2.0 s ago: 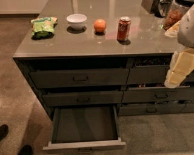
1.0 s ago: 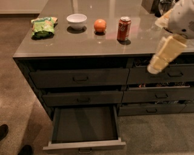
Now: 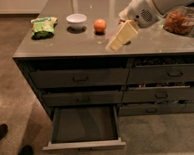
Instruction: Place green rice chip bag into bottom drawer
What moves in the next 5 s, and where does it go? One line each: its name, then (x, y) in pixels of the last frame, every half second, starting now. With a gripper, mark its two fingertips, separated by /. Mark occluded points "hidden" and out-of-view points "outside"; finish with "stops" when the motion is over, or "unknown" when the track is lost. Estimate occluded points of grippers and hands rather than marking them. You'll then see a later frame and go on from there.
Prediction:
robot gripper: (109, 49)/(120, 15) (106, 48)/(120, 15) (95, 44)/(115, 17) (82, 42)/(101, 17) (70, 40)/(88, 16) (59, 38)/(77, 17) (52, 38)/(68, 18) (44, 39)/(61, 21) (39, 38)/(56, 21) (36, 37)/(53, 21) (38, 37)/(54, 22)

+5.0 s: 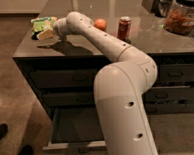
green rice chip bag: (43, 28) (43, 28) (43, 28) (43, 27) (44, 25) (43, 25) (42, 23) (43, 25) (44, 31) (45, 36) (45, 39)
robot gripper: (38, 37)/(54, 22) (35, 36)/(51, 22) (35, 36)/(50, 22) (37, 34)/(47, 25) (38, 32)/(44, 27) (38, 32)/(44, 26) (38, 30)/(43, 25) (43, 32)/(47, 26) (48, 37)/(53, 30) (52, 42)/(56, 34) (53, 45)/(57, 36)

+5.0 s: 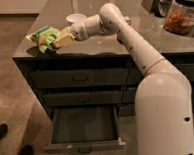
green rice chip bag: (45, 39) (45, 39) (47, 46) (51, 62) (58, 90) (61, 100) (64, 110) (63, 110) (63, 114) (62, 120) (66, 121)
robot gripper: (53, 45)/(57, 36) (54, 46)/(58, 36) (57, 54)/(61, 42) (61, 72)/(64, 58) (65, 97)/(68, 86) (67, 107)/(69, 96) (68, 116)/(71, 107) (67, 116)/(70, 107) (66, 119)/(69, 111) (64, 123)/(66, 116) (67, 124)/(69, 117)

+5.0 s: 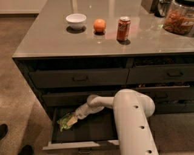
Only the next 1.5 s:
green rice chip bag: (66, 121) (70, 123) (72, 124) (72, 124)
robot gripper: (67, 124)/(69, 117) (70, 125)/(72, 120) (72, 126)/(74, 120) (72, 127)/(74, 121)

